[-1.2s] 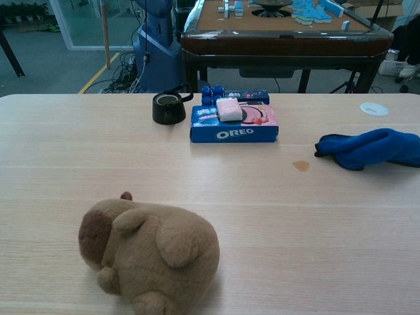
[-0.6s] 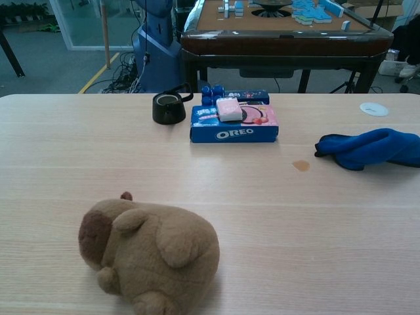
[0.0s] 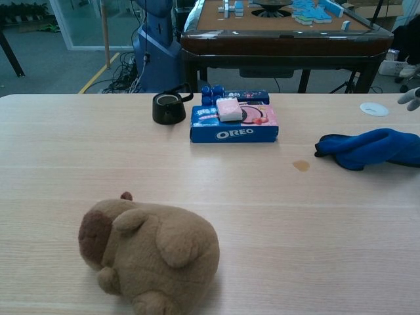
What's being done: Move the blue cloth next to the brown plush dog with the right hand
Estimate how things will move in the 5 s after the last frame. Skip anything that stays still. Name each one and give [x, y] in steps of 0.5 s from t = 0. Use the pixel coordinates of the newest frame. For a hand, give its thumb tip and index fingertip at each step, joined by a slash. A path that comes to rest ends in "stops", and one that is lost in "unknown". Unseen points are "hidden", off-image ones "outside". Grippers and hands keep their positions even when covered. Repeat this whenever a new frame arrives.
blue cloth: [374, 149] [374, 149] [360, 141] [312, 128] [308, 149] [327, 162] [348, 161] [330, 167] [287, 180] [320, 166] [323, 167]
right robot hand: [419, 141]/[408, 109] [387, 159]/[382, 129] [357, 126]/[350, 113] [310, 105]/[305, 90] [304, 130]/[298, 118] [322, 148]/[315, 136] [341, 146]/[335, 135] [321, 154]/[314, 142] [277, 169]/[268, 157] [314, 154]/[306, 142] [312, 156]/[304, 144]

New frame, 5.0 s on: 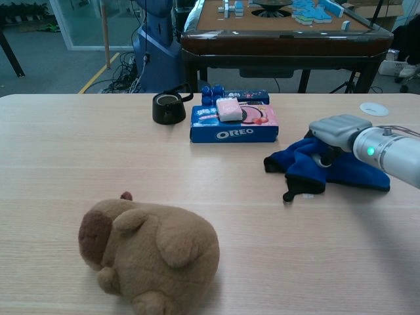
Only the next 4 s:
blue cloth: [323, 167] [269, 192] [303, 166] [329, 138] [302, 143] [278, 192] [271, 229] [270, 236] [270, 236]
right robot hand: [312, 156]/[304, 144] [261, 182]/[250, 170] [300, 153]/[292, 141] [322, 121]/[315, 108] [300, 123]/[292, 107] [282, 172]/[269, 153] [294, 201]/[246, 141] outside outside

